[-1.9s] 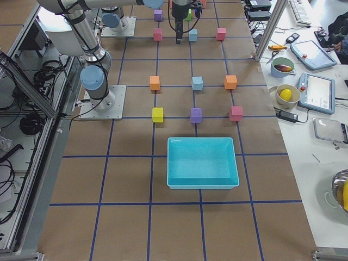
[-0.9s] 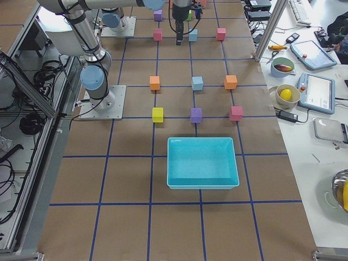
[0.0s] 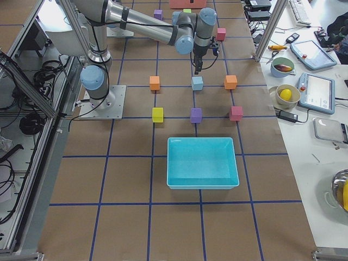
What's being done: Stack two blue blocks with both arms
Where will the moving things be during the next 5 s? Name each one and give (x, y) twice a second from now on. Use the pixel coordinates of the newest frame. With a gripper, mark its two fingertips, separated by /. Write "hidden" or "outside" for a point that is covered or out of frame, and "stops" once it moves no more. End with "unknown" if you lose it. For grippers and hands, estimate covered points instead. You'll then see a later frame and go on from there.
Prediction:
light blue block: (197, 83) (197, 83) (197, 83) (197, 83) (197, 80) (191, 72) (184, 64) (178, 57) stops
light blue block: hidden hidden hidden (193, 35) (193, 33) (194, 32) (195, 30) (196, 29) (196, 28) (192, 31) (188, 35)
left gripper: (192, 30)/(192, 26) (193, 33)/(193, 28) (193, 36)/(193, 31) (193, 38)/(193, 33) (194, 35)/(193, 32) (194, 34)/(194, 30) (195, 32)/(195, 29) (196, 31)/(196, 27) (196, 31)/(195, 27) (192, 34)/(192, 30) (188, 37)/(188, 33)
right gripper: (197, 74)/(196, 67) (197, 79)/(196, 72) (197, 84)/(197, 77) (197, 88)/(197, 81) (197, 83)/(197, 78) (191, 75)/(191, 70) (185, 67)/(184, 62) (178, 59)/(178, 54) (179, 58)/(179, 54) (184, 57)/(184, 52) (189, 55)/(189, 49)

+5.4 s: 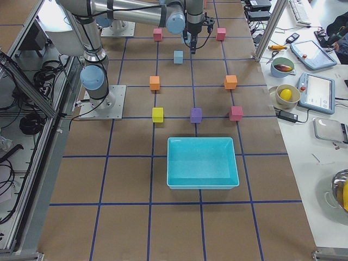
light blue block: (185, 38) (183, 41) (181, 45) (178, 48) stops
left gripper: (185, 40)/(185, 36) (183, 43)/(183, 39) (181, 47)/(181, 43) (178, 51)/(178, 46) (178, 52)/(178, 48) (178, 54)/(178, 48) (180, 49)/(180, 43) (184, 39)/(184, 34) (183, 36)/(183, 31) (182, 34)/(182, 29) (181, 34)/(181, 29)
right gripper: (193, 54)/(192, 48) (191, 53)/(191, 47) (189, 51)/(189, 45) (188, 50)/(188, 44) (187, 50)/(187, 44) (186, 50)/(186, 44) (186, 50)/(186, 44) (186, 50)/(186, 44) (184, 49)/(184, 43) (182, 48)/(182, 42) (181, 48)/(181, 42)

